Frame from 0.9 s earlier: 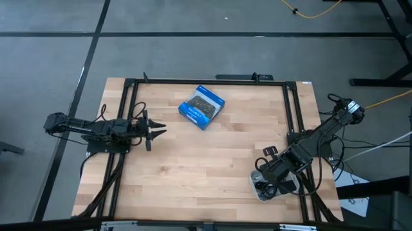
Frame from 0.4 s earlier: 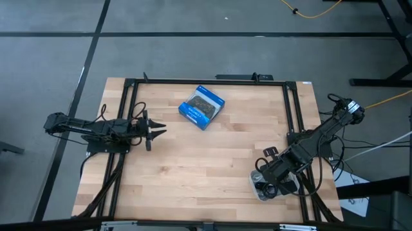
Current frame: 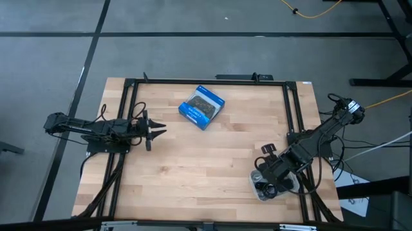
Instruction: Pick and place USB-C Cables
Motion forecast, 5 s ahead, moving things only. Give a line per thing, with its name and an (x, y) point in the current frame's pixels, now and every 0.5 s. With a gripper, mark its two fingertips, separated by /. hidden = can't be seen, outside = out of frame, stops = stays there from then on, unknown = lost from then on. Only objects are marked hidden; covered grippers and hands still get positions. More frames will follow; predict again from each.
coiled black cable: (267, 190) (267, 190) (267, 190) (267, 190) (267, 190) (267, 190) (267, 190) (264, 188) (260, 183) stops
robot's right gripper: (269, 175)/(266, 168) (263, 175)/(262, 169) (244, 179)/(242, 173) (241, 158)/(240, 151) (241, 162)/(240, 156) (241, 164)/(240, 160) (261, 175)/(261, 175) (257, 175)/(257, 175) (250, 163)/(250, 163) (258, 173)/(258, 173) (278, 172)/(278, 172)

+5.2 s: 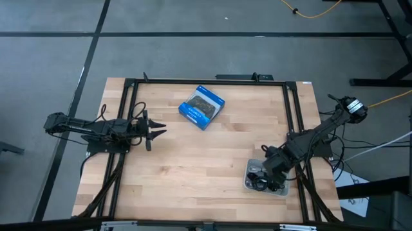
robot's right gripper: (283, 169)/(283, 169) (282, 164)/(282, 164) (282, 163)/(282, 163) (268, 165)/(268, 165) (252, 159)/(252, 158) (262, 147)/(262, 146) (263, 141)/(262, 140) (259, 138)/(259, 137) (257, 142)/(257, 141) stops

